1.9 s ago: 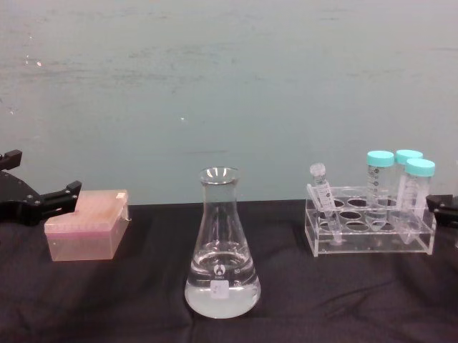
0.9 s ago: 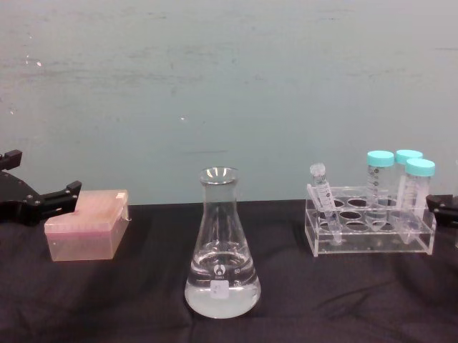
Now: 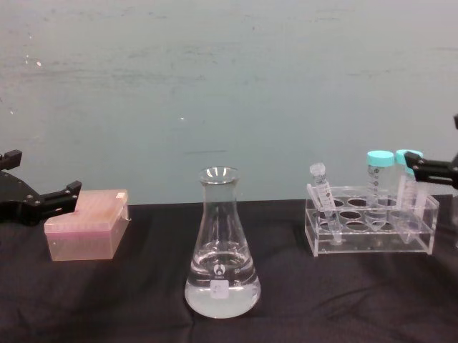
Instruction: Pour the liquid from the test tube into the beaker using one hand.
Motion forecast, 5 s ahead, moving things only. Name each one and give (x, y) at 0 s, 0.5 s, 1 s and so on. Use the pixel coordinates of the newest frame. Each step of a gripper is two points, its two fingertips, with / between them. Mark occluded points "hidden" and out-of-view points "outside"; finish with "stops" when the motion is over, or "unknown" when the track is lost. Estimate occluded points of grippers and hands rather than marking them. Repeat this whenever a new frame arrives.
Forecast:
right gripper: (408, 158)/(457, 121) (373, 159)/(416, 124) (338, 160)/(375, 126) (310, 162)/(342, 130) (307, 170)/(337, 139) (303, 178)/(333, 147) (300, 187)/(328, 156) (299, 192)/(326, 161) (301, 194)/(328, 164) (302, 193)/(326, 165) (307, 187)/(321, 171)

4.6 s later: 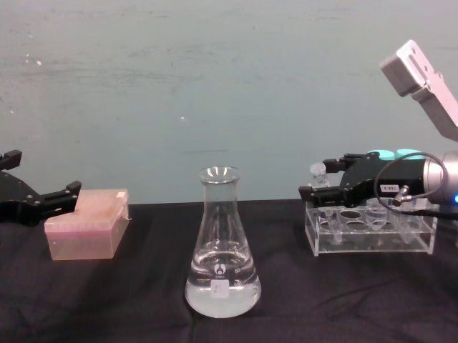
small clear test tube: (327, 204) (328, 203) (327, 197) (325, 180) (322, 148) (312, 131) (289, 132) (272, 138) (262, 146) (258, 150) (257, 152)
right gripper: (302, 192)/(325, 166) (308, 185)/(321, 172) (309, 180)/(320, 169) (308, 163)/(318, 153) (305, 132)/(316, 121) (294, 119)/(305, 106) (267, 128)/(278, 111) (248, 138)/(256, 118) (236, 148)/(240, 127) (231, 154)/(234, 134) (231, 158)/(233, 138)

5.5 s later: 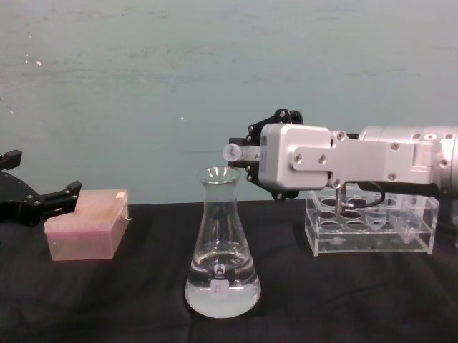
small clear test tube: (255, 154) (255, 145) (254, 140) (253, 140) (253, 138) (253, 136) (252, 135) stops
right gripper: (230, 162)/(232, 143) (230, 154)/(230, 134) (229, 151)/(228, 130) (228, 153)/(227, 131) (229, 151)/(228, 129) (230, 149)/(228, 128) (231, 149)/(227, 128) (232, 149)/(227, 128) stops

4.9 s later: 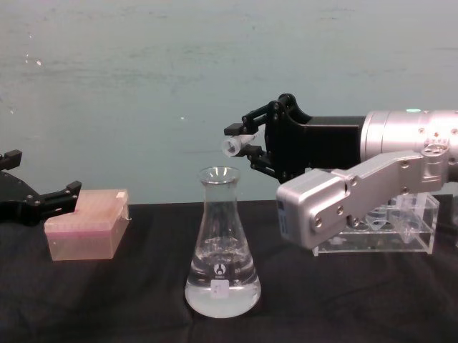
small clear test tube: (250, 135) (272, 116) (316, 91) (332, 111) (326, 138) (321, 154) (325, 166) (324, 174) (325, 174) (325, 175) (327, 204)
right gripper: (234, 152)/(227, 131) (252, 122)/(252, 104) (295, 78)/(306, 66) (316, 90)/(326, 81) (308, 119)/(319, 109) (303, 136)/(315, 126) (307, 149)/(318, 139) (307, 157)/(318, 147) (309, 155)/(320, 146) (309, 156)/(320, 146) (302, 162)/(319, 142)

